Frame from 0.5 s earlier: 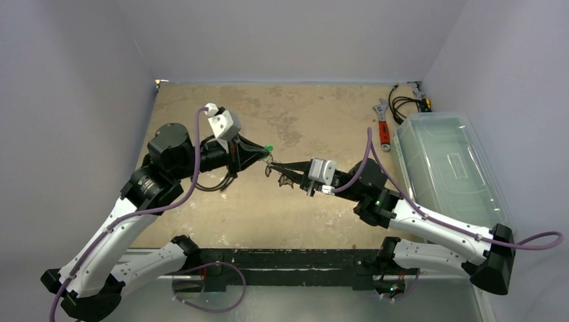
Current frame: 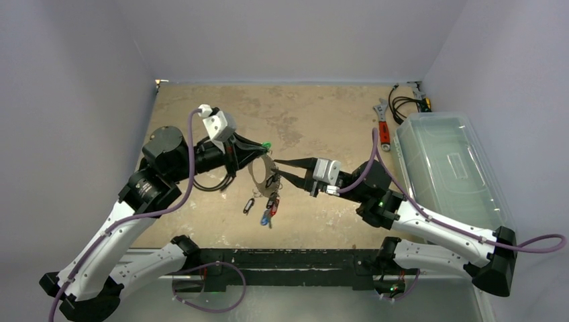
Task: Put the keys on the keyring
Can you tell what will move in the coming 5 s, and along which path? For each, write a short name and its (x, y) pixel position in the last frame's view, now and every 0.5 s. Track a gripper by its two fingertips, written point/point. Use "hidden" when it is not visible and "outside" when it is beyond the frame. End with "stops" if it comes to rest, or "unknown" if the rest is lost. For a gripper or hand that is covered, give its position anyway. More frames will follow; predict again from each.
metal keyring plate with tagged keys: (265, 181) (272, 173) (280, 165) (277, 168) (268, 176) (280, 169) (287, 169) (287, 171) (272, 174) (274, 175) (279, 164)
key with green tag: (266, 147) (267, 146) (269, 145) (270, 147) (270, 150) (268, 152) (265, 156) (266, 156) (268, 155) (271, 152) (279, 141)
robot's left gripper: (265, 147)/(266, 148) (268, 143)/(269, 144) (269, 144)/(270, 145) (270, 147)/(270, 149) (270, 150)/(270, 152) (263, 152)/(264, 154) (263, 156)/(264, 157) (264, 155)/(265, 157) (267, 153)/(268, 154) (270, 156)/(270, 157) (279, 143)/(280, 144)
robot's right gripper: (271, 168)/(273, 162) (269, 168)/(272, 160) (269, 161)/(273, 152) (272, 161)/(279, 146) (271, 152)/(271, 152) (277, 149)/(277, 149) (286, 154)/(286, 154) (288, 150)/(288, 150) (282, 165)/(291, 148) (269, 170)/(278, 151) (282, 163)/(298, 142)

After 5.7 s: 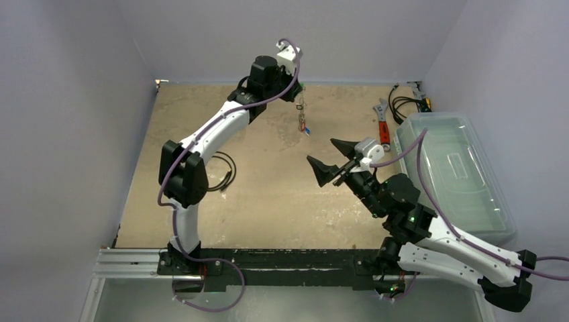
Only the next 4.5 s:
metal keyring plate with tagged keys: (301, 113) (285, 142) (277, 150) (271, 158) (271, 163) (269, 166) stops
key with green tag: (300, 89) (275, 157) (265, 171) (257, 192) (261, 198) (265, 200) stops
robot's left gripper: (300, 88)/(301, 88) (277, 151)/(278, 151) (267, 167)/(268, 167) (258, 189)/(259, 189) (262, 196)/(263, 196) (253, 208)/(271, 207) (215, 155)/(243, 154) (155, 157)/(188, 149) (157, 156)/(190, 149) (159, 154)/(192, 147)
robot's right gripper: (308, 155)/(330, 138) (313, 155)/(335, 139) (307, 157)/(329, 142) (306, 158)/(327, 143) (303, 160)/(325, 145) (304, 161)/(326, 146) (306, 161)/(332, 142) (318, 159)/(343, 151) (316, 159)/(341, 154) (312, 157)/(337, 150)

